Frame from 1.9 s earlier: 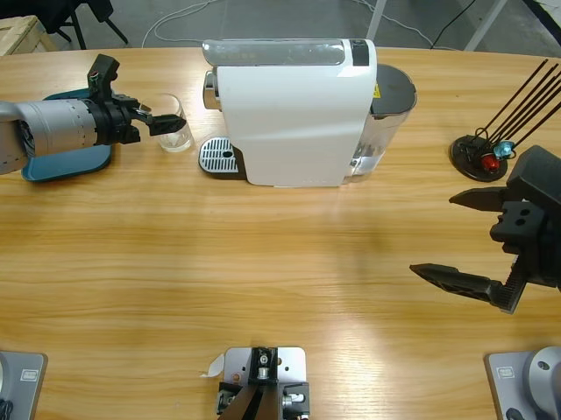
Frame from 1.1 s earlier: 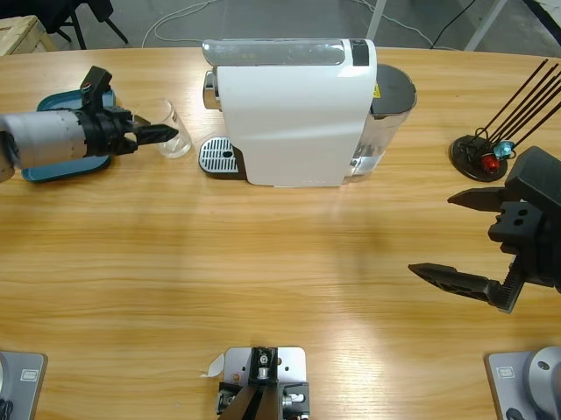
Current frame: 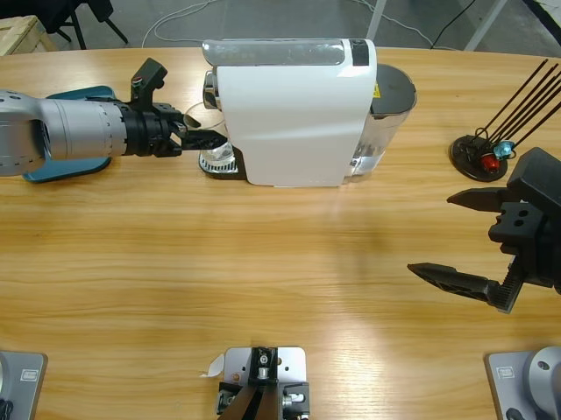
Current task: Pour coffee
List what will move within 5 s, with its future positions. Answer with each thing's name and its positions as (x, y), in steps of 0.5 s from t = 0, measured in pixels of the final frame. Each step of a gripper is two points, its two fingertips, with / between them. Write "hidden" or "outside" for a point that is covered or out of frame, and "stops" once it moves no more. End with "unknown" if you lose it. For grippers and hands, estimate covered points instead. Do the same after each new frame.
left gripper: (228, 139)/(202, 125) (215, 157)/(185, 137) (185, 174)/(149, 150) (132, 181)/(88, 153) (89, 186)/(39, 157) stops
right gripper: (407, 266)/(446, 200) (409, 264)/(448, 199) (412, 231)/(451, 173) (398, 110)/(434, 77) (376, 22)/(410, 0) (363, 30)/(397, 0) (358, 36)/(392, 0) (355, 40)/(389, 0) (354, 41)/(388, 0) (382, 48)/(427, 3) (395, 62)/(446, 12)

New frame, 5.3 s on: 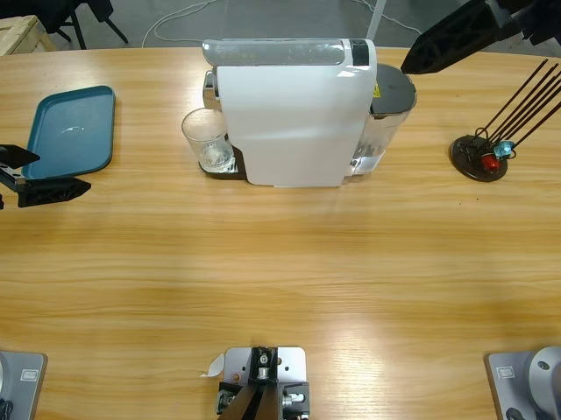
left gripper: (92, 186)/(41, 158) (96, 182)/(46, 155) (98, 179)/(47, 148) (95, 174)/(43, 139) (95, 170)/(43, 135) (99, 171)/(48, 136) (103, 172)/(54, 138) (108, 173)/(60, 138) (117, 170)/(68, 135) (171, 153)/(127, 120) (207, 149)/(167, 117)
right gripper: (401, 71)/(455, 19) (407, 167)/(456, 115) (421, 208)/(469, 156) (417, 219)/(463, 168) (415, 220)/(460, 170) (414, 221)/(460, 171) (413, 221)/(459, 172) (412, 221)/(457, 172) (405, 220)/(451, 172) (401, 220)/(447, 173) (399, 219)/(445, 172)

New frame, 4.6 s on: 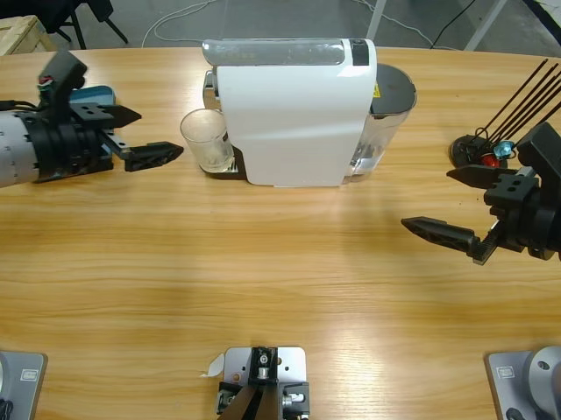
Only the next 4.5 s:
clear glass cup: (209, 140) (209, 140) (209, 140) (208, 140) (207, 141) (167, 130) (95, 125) (49, 135) (52, 139) (52, 140)
left gripper: (184, 149)/(142, 116) (213, 149)/(173, 117) (223, 142)/(184, 114) (227, 141)/(191, 117) (228, 147)/(197, 127) (187, 133)/(158, 120) (116, 123)/(87, 115) (70, 127)/(41, 122) (74, 126)/(46, 119) (51, 71)/(15, 67)

